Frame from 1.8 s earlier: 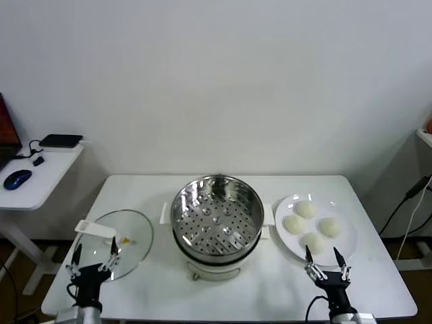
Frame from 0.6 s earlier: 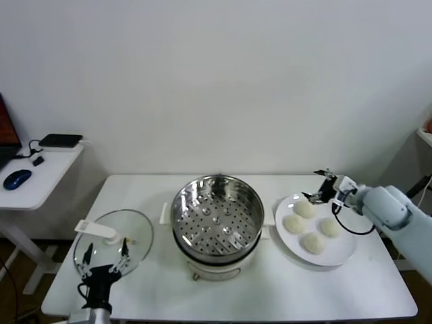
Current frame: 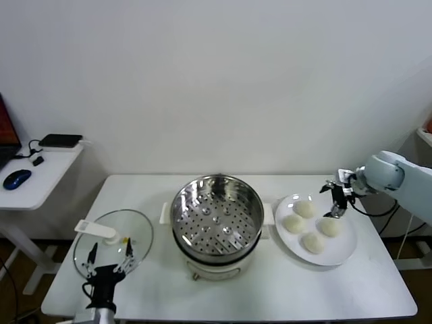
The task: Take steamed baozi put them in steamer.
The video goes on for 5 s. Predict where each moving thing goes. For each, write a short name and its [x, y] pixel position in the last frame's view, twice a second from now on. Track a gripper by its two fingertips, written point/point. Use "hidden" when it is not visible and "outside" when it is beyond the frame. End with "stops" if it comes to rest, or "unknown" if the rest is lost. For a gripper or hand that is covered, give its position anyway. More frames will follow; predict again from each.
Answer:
white baozi: [305, 209] [305, 209] [305, 209] [304, 208] [303, 208] [303, 200] [281, 188] [231, 181] [217, 196] [214, 200] [212, 200]
robot's left gripper: [95, 240]/[127, 236] [94, 243]/[126, 238] [95, 245]/[127, 241] [95, 247]/[127, 243] [95, 247]/[127, 243] [91, 248]/[124, 244] [90, 247]/[123, 243] [88, 247]/[121, 242] stops
robot's right gripper: [323, 193]/[326, 217] [318, 188]/[322, 209] [312, 194]/[316, 214] [308, 196]/[310, 215] [306, 200]/[308, 215] [308, 197]/[310, 210] [282, 167]/[289, 182] [224, 174]/[239, 186] [208, 192]/[225, 196] [206, 196]/[225, 199] [208, 188]/[232, 193]

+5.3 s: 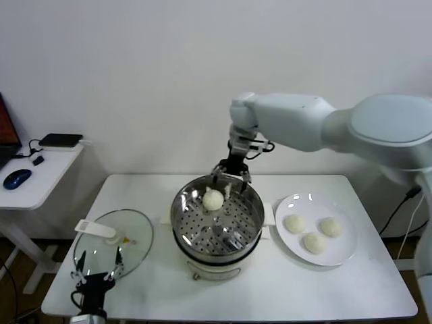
white baozi: [294, 223] [294, 223] [294, 223] [294, 223] [294, 223] [293, 223] [293, 222] [292, 212] [281, 191] [231, 189] [199, 209]
robot's right gripper: [217, 184]/[243, 192] [260, 181]/[281, 201] [302, 198]/[311, 222] [305, 207]/[310, 229] [300, 208]/[304, 229] [298, 210]/[302, 230] [297, 213]/[300, 229] [300, 205]/[303, 221] [286, 180]/[289, 197] [232, 177]/[235, 195] [202, 198]/[205, 216]

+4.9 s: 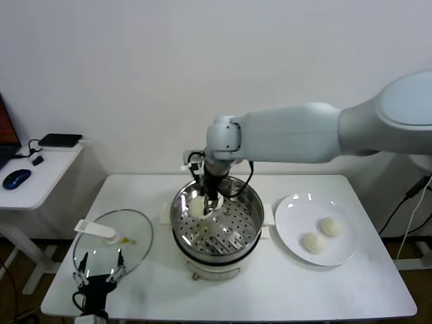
white baozi: [200, 207] [194, 220] stops
white baozi: [314, 243] [314, 243] [314, 243] [314, 243] [314, 243] [314, 243] [314, 243] [298, 231] [279, 217] [260, 202] [234, 221]
robot's left gripper: [86, 250]/[119, 246] [85, 251]/[118, 247] [83, 253]/[116, 249] [86, 256]/[119, 252] [90, 257]/[123, 255] [91, 260]/[123, 257] [91, 260]/[123, 258] [90, 260]/[122, 257] [88, 262]/[121, 260] [88, 261]/[121, 259] [87, 258]/[119, 256]
robot's right gripper: [204, 196]/[207, 213] [195, 204]/[198, 227] [224, 179]/[230, 203] [303, 193]/[316, 217] [322, 218]/[332, 243] [317, 229]/[325, 253] [316, 229]/[323, 252] [315, 231]/[319, 247] [307, 212]/[314, 227] [263, 186]/[276, 199] [228, 211]/[245, 218]

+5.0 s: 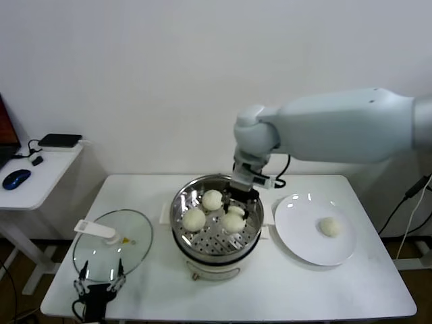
white baozi: [234, 221] [215, 239] stops
white baozi: [331, 227] [331, 227] [331, 227] [331, 227] [331, 227] [331, 227] [331, 227] [331, 227] [330, 219] [329, 212] [305, 193]
robot's right gripper: [228, 211]/[245, 218] [209, 230]/[225, 234] [208, 221]/[235, 228] [267, 173]/[293, 188] [328, 181]/[345, 203] [338, 201]/[351, 223] [335, 211]/[346, 232] [331, 213]/[342, 234] [330, 217]/[337, 231] [332, 213]/[339, 226] [313, 180]/[319, 193]

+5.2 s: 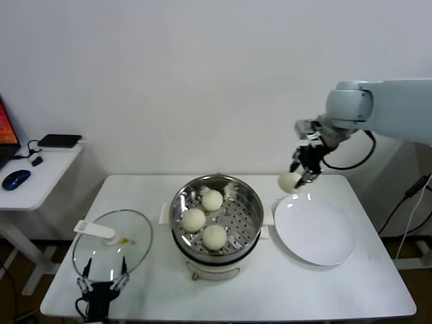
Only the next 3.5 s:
white baozi: [290, 182] [250, 196] [239, 216] stops
robot's right gripper: [293, 173]/[299, 187] [253, 185]/[257, 200] [242, 205]/[246, 221] [239, 201]/[244, 224] [244, 166]/[244, 192] [257, 134]/[242, 158] [237, 110]/[213, 132] [290, 210]/[266, 217]

